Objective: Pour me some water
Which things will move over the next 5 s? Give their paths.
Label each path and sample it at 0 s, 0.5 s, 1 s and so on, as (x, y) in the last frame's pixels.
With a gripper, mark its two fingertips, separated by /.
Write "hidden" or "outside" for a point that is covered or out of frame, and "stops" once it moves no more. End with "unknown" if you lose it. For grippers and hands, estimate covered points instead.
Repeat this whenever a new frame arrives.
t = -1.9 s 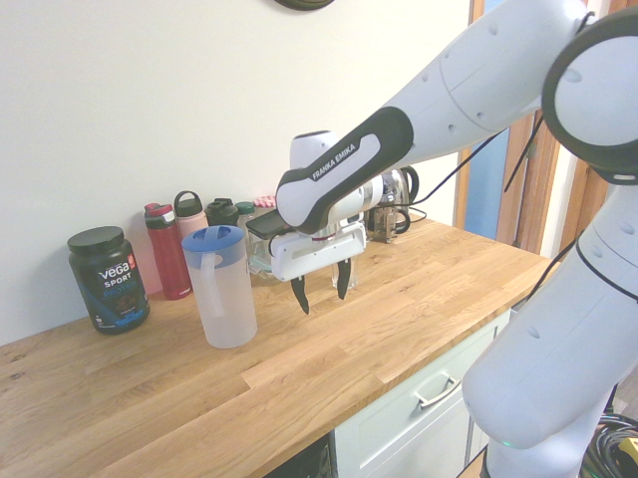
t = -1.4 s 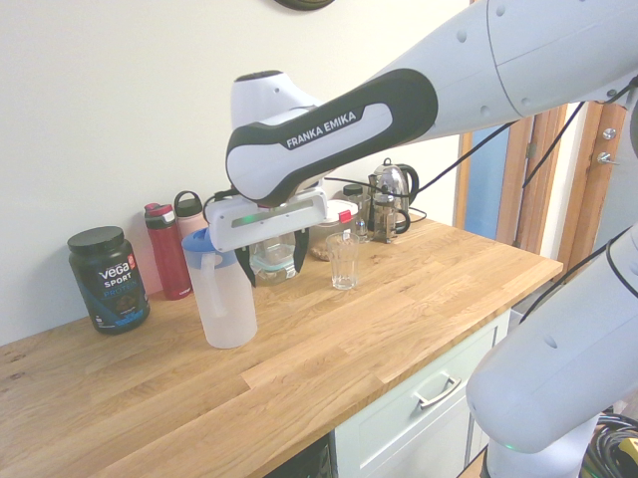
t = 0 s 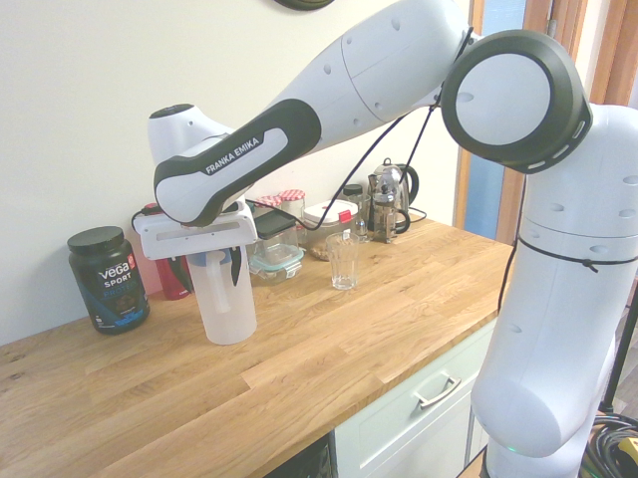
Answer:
translucent pitcher with blue lid: (221, 284) (223, 283) (224, 282) (229, 272) (236, 257) (252, 235) (299, 190) (341, 168) (369, 178) (381, 199) (389, 214)
robot gripper: (191, 293)/(235, 286) (202, 293)/(233, 288) (213, 294)/(231, 291) (230, 282)/(241, 279) (250, 261)/(259, 257) (276, 235)/(282, 230) (324, 184)/(328, 181) (366, 159)/(369, 156) (393, 169)/(394, 166) (405, 189)/(407, 185) (412, 202)/(414, 198)

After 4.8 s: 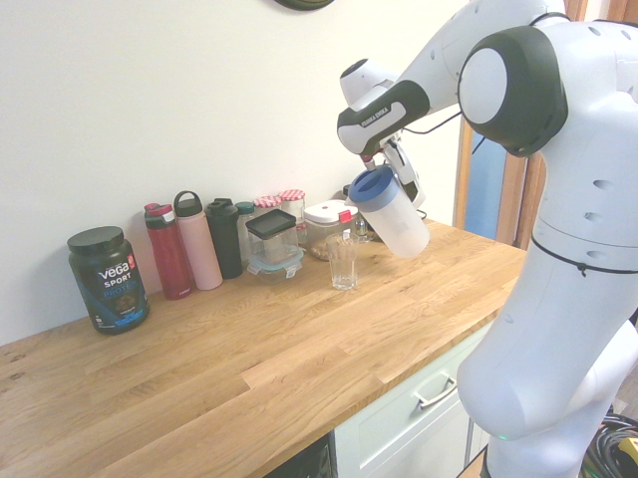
translucent pitcher with blue lid: (389, 211) (388, 218) (388, 224) (390, 221) (386, 218) (343, 212) (299, 206) (256, 205) (232, 253) (222, 282) (215, 291)
robot gripper: (413, 200)/(415, 196) (411, 205)/(413, 201) (409, 209)/(412, 205) (410, 205)/(413, 201) (408, 200)/(411, 196) (366, 198)/(371, 194) (325, 196)/(331, 191) (282, 200)/(290, 195) (255, 256)/(265, 251) (240, 290)/(251, 284) (233, 294)/(245, 291)

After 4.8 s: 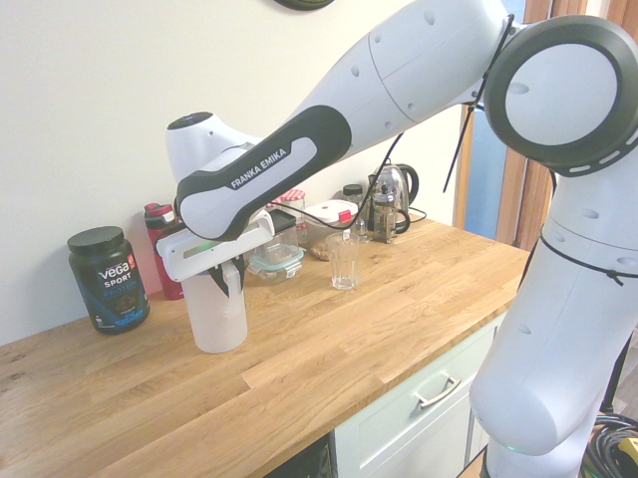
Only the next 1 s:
robot gripper: (229, 298)/(241, 292) (239, 289)/(252, 289) (235, 294)/(259, 284)

